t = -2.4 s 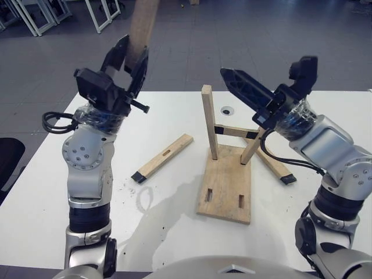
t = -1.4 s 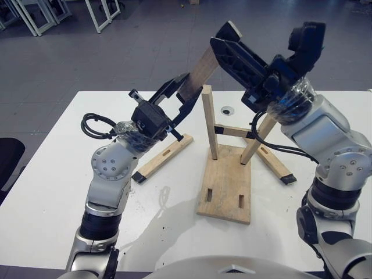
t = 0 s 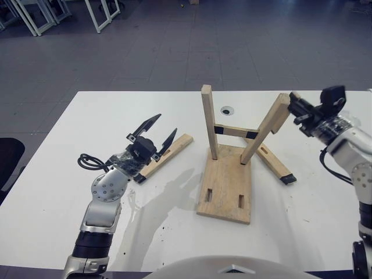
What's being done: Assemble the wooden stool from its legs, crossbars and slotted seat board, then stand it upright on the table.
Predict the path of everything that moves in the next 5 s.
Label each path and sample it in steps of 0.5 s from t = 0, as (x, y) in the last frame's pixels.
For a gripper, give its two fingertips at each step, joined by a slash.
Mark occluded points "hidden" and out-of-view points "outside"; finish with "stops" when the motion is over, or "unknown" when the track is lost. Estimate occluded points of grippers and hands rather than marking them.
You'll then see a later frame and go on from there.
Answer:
short wooden crossbar: (285, 113) (273, 136) (275, 137) (293, 137) (293, 145) (293, 154) (286, 152) (285, 149) (291, 150) (294, 150) (289, 145)
slotted wooden leg: (268, 155) (268, 156) (270, 156) (286, 153) (284, 160) (282, 167) (276, 164) (276, 161) (282, 162) (284, 162) (285, 152)
left gripper: (161, 114)/(177, 128) (165, 116)/(180, 130) (165, 116)/(180, 131) (165, 118)/(180, 132) (166, 122)/(181, 135) (167, 126)/(182, 139) (169, 130)/(183, 142) (169, 133)/(184, 144) stops
right gripper: (288, 104)/(292, 93) (273, 126)/(280, 120) (276, 130)/(282, 123) (294, 133)/(301, 126) (295, 143)/(302, 135) (297, 153)/(304, 145) (291, 150)/(297, 142) (289, 147)/(295, 139) (293, 148)/(300, 141) (304, 110)/(315, 104) (304, 97)/(317, 93)

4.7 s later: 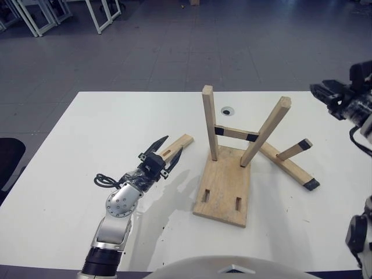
short wooden crossbar: (294, 150) (286, 142) (279, 135) (276, 132) (276, 132) (276, 132) (273, 130) (272, 130) (271, 130) (266, 127) (262, 127)
slotted wooden leg: (284, 162) (285, 146) (287, 129) (288, 123) (288, 123) (288, 123) (284, 122) (282, 121) (282, 121) (280, 121) (279, 120)
right gripper: (310, 87)/(323, 81) (300, 104)/(313, 100) (289, 121)/(304, 119) (291, 122)/(305, 123) (273, 131)/(289, 131) (266, 133)/(281, 130) (267, 131)/(279, 127) (267, 130)/(279, 128) (264, 133)/(277, 130) (258, 126)/(271, 130) (280, 133)/(297, 132)

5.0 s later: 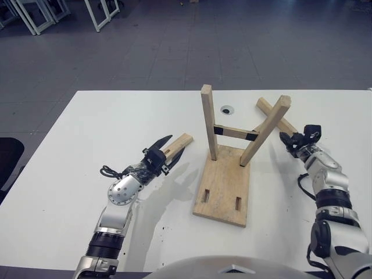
wooden stool seat with two legs attached: (231, 163) (231, 163) (231, 163) (231, 163) (231, 163) (230, 165) (229, 167) (228, 168) (228, 168) (227, 168) (224, 167)
short wooden crossbar: (262, 127) (262, 127) (256, 121) (265, 106) (267, 125) (272, 122) (276, 119) (280, 117) hidden hidden hidden
slotted wooden leg: (279, 120) (279, 120) (276, 118) (292, 103) (292, 124) (297, 123) (301, 121) (304, 106) (306, 42) (285, 7) (230, 19)
left gripper: (173, 135)/(185, 148) (173, 134)/(185, 147) (173, 134)/(185, 146) (160, 125)/(173, 136) (164, 131)/(178, 142) (162, 129)/(176, 139) (160, 126)/(175, 136) (160, 114)/(174, 123) (169, 62)/(178, 64) (181, 41)/(182, 42) (198, 66)/(183, 76)
right gripper: (280, 133)/(297, 132) (282, 138)/(299, 133) (277, 136)/(288, 131) (294, 108)/(305, 105) (295, 135)/(305, 129) (297, 135)/(308, 133) (299, 136)/(312, 137) (302, 121)/(317, 126) (313, 47)/(330, 50) (300, 19)/(317, 22) (251, 60)/(268, 65)

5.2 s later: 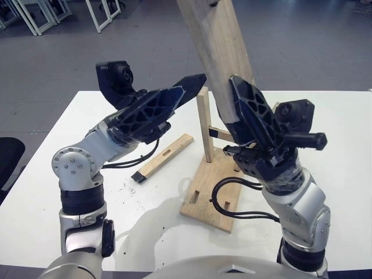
wooden stool seat with two legs attached: (223, 166) (223, 166) (223, 166) (223, 166) (223, 166) (223, 166) (223, 166) (222, 166) (219, 165) (217, 164) (214, 161)
short wooden crossbar: hidden (244, 3) (224, 3) (259, 20) (203, 3) hidden (214, 150) (217, 158) (221, 169) (226, 180) (221, 173)
slotted wooden leg: (208, 23) (189, 41) (183, 49) (183, 68) (166, 45) (146, 43) (161, 112) (171, 140) (179, 157) (187, 174) (187, 170)
left gripper: (205, 76)/(184, 89) (201, 88)/(186, 99) (224, 63)/(183, 72) (223, 67)/(192, 74) (197, 36)/(168, 36) (159, 21)/(144, 23) (173, 123)/(181, 135) (182, 154)/(194, 167) (189, 168)/(202, 180) (196, 181)/(209, 192) (194, 175)/(207, 185)
right gripper: (232, 76)/(249, 82) (219, 103)/(236, 108) (213, 109)/(231, 115) (219, 140)/(237, 143) (243, 159)/(258, 157) (250, 163)/(259, 158) (266, 159)/(279, 154) (264, 160)/(276, 154) (256, 161)/(268, 155) (248, 163)/(259, 155) (249, 165)/(260, 158)

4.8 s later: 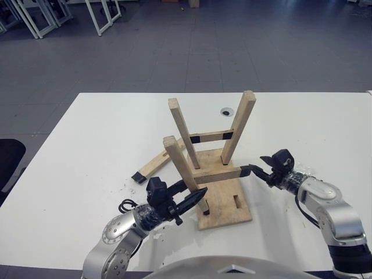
wooden stool seat with two legs attached: (217, 164) (208, 156) (201, 149) (196, 144) (196, 138) stops
short wooden crossbar: (221, 175) (220, 169) (219, 173) (216, 164) (216, 157) stops
slotted wooden leg: (185, 173) (188, 166) (185, 175) (185, 167) (187, 159) stops
slotted wooden leg: (163, 158) (163, 158) (160, 159) (159, 158) (159, 157) (159, 157) (159, 157) (115, 112) (131, 65) (234, 48) (247, 54)
left gripper: (194, 177)/(208, 188) (194, 171)/(206, 181) (189, 175)/(205, 186) (188, 168)/(203, 178) (186, 164)/(201, 177) (169, 164)/(186, 176) (149, 171)/(166, 173) (110, 139)/(127, 138) (115, 100)/(132, 100) (172, 88)/(187, 96) (182, 97)/(192, 110)
right gripper: (249, 164)/(260, 157) (249, 167)/(260, 160) (251, 162)/(263, 155) (264, 126)/(277, 120) (267, 114)/(282, 109) (266, 119)/(281, 115) (265, 122)/(279, 119) (266, 96)/(278, 95) (264, 76)/(263, 81) (245, 87)/(221, 92) (229, 68)/(212, 72)

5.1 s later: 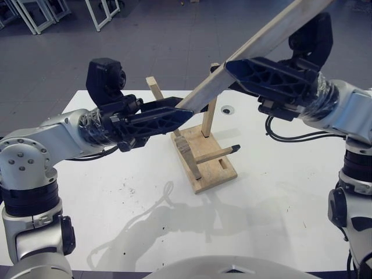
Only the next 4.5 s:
wooden stool seat with two legs attached: (197, 135) (197, 135) (197, 135) (197, 135) (196, 141) (195, 142) (197, 142) (200, 143) (202, 142) (203, 139)
short wooden crossbar: (217, 155) (217, 155) (217, 155) (217, 155) (192, 164) (187, 166) (187, 166) (191, 167) (194, 166) (193, 159)
slotted wooden leg: (188, 156) (188, 156) (188, 156) (188, 156) (157, 154) (151, 153) (152, 154) (156, 154) (160, 153) (164, 148)
slotted wooden leg: (250, 55) (246, 56) (302, 47) (271, 129) (246, 160) (244, 159) (239, 163) (239, 163) (239, 163) (234, 159)
left gripper: (184, 99)/(194, 113) (185, 98)/(192, 112) (136, 89)/(146, 93) (148, 141)/(166, 147) (158, 143)/(175, 147) (161, 141)/(178, 145) (159, 137)/(175, 142) (149, 101)/(161, 109) (167, 20)/(171, 27) (200, 118)/(192, 141)
right gripper: (226, 65)/(210, 69) (216, 74)/(209, 71) (262, 64)/(273, 63) (248, 145)/(255, 137) (225, 178)/(230, 167) (220, 177)/(225, 163) (216, 179)/(220, 164) (217, 179)/(221, 164) (217, 179)/(221, 164) (214, 174)/(219, 160)

